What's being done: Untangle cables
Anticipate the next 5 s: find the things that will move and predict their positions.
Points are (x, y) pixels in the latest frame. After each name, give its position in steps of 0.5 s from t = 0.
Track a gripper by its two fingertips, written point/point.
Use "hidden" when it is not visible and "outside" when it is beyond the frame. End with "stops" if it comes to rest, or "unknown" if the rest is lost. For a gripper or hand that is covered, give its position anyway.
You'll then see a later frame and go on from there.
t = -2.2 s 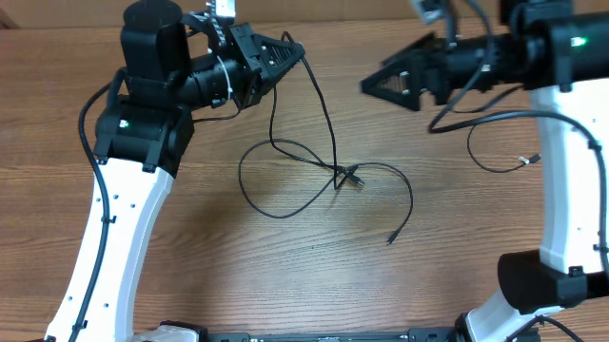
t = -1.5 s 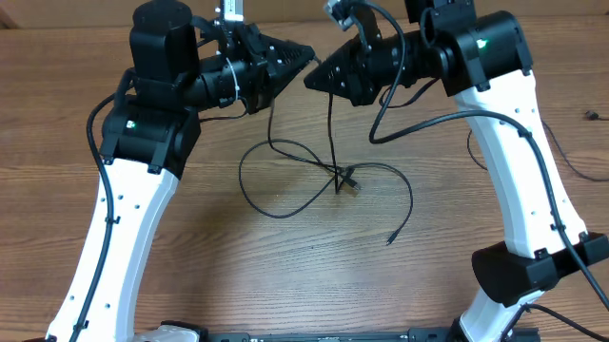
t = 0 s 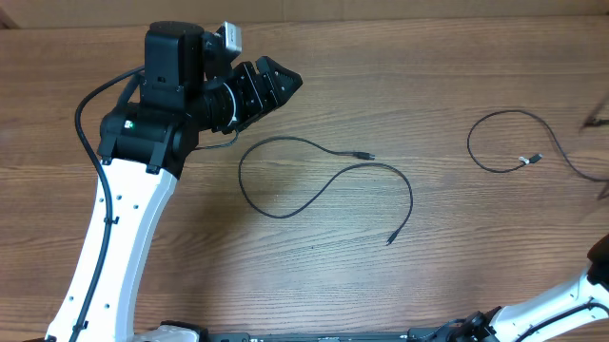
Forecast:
long thick black cable: (601, 128) (559, 122) stops
robot's left gripper: (272, 99)/(299, 80) (269, 98)/(301, 81) (225, 129)/(268, 113) (168, 149)/(210, 120) (136, 155)/(173, 121) (135, 157)/(173, 122) (135, 158)/(173, 123) (151, 154)/(191, 123) (241, 166)/(274, 162) (250, 178)/(260, 178) (300, 128)/(300, 128)
robot's right gripper: outside outside (436, 27)/(459, 50) (318, 113)/(350, 114) (261, 188)/(275, 184) (251, 205)/(264, 198) (250, 213)/(259, 205) (288, 160)/(288, 160) (329, 128)/(349, 129) (344, 137)/(368, 138) (327, 153)/(350, 149)

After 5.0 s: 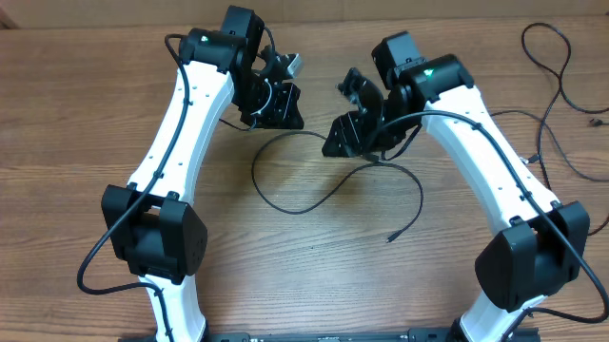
thin black USB cable: (335, 179) (335, 179) (336, 180) (336, 187) (325, 186) (325, 186) (324, 186) (332, 166) (346, 131) (363, 117) (377, 99)
robot's left gripper: (300, 128)/(300, 128) (284, 118)/(289, 118) (284, 116)/(291, 115) (284, 115)/(288, 115) (269, 122)/(292, 122) (269, 121)/(292, 120) (269, 120)/(292, 120) (273, 77)/(299, 80) (306, 114)/(325, 131) (334, 111)/(346, 130) (360, 110)/(366, 128)
robot's right gripper: (327, 153)/(350, 149) (342, 147)/(374, 143) (346, 158)/(363, 144) (338, 166)/(338, 166) (349, 157)/(367, 169) (348, 165)/(360, 178) (339, 173)/(339, 173) (365, 106)/(365, 106) (377, 56)/(377, 56) (389, 29)/(389, 29) (409, 11)/(409, 11)

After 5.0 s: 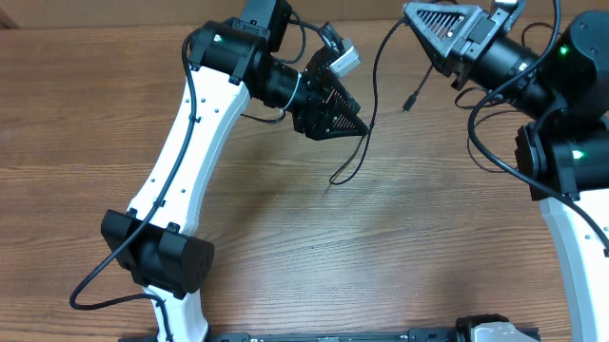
thin black USB cable: (377, 99) (378, 94) (367, 95) (336, 131) (348, 147) (359, 145) (427, 116) (561, 114) (570, 131) (547, 153) (533, 163)
robot's left gripper: (360, 110)/(366, 128) (377, 88)/(382, 107) (361, 80)/(361, 80) (345, 66)/(345, 66) (349, 74)/(349, 74) (350, 83)/(350, 82) (325, 55)/(338, 50) (323, 56)/(341, 50) (316, 68)/(338, 60) (264, 75)/(313, 61) (252, 73)/(303, 60)
robot's right gripper: (409, 11)/(409, 11) (408, 3)/(408, 3) (445, 48)/(445, 49) (410, 88)/(429, 96) (335, 120)/(348, 113) (343, 96)/(343, 96) (486, 28)/(486, 28) outside outside (519, 9)/(553, 37) (432, 97)/(483, 101)

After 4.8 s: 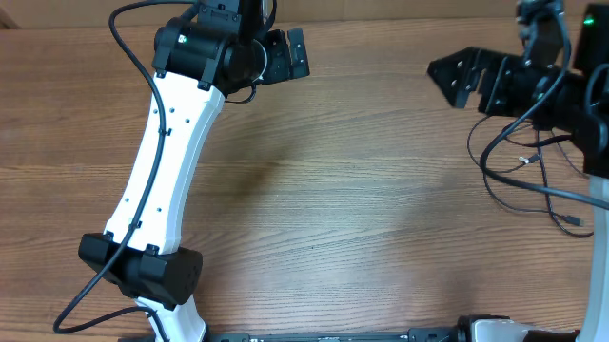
robot's left gripper: (253, 73)/(304, 60) (252, 73)/(303, 60) (252, 73)/(303, 60) (252, 73)/(303, 60) (252, 73)/(303, 60) (252, 73)/(303, 60) (252, 73)/(303, 60) (252, 73)/(303, 60) (250, 73)/(301, 60) (215, 57)/(272, 62) (185, 116)/(241, 137)
robot's right gripper: (435, 70)/(483, 77) (440, 133)/(493, 134) (437, 150)/(490, 143) (453, 165)/(517, 135) (442, 167)/(507, 140) (438, 181)/(497, 167) (423, 197)/(475, 186) stops

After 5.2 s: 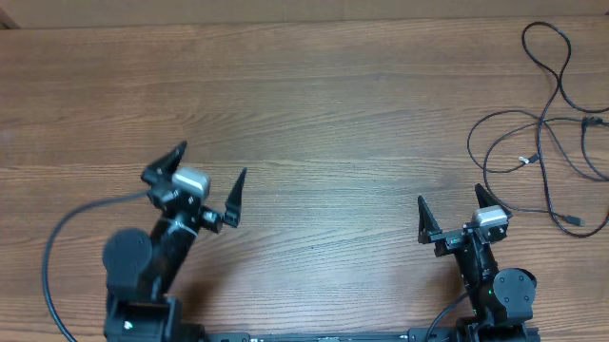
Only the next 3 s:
robot's left gripper: (188, 145)/(243, 168) (187, 183)/(240, 201) (185, 194)/(236, 208) stops

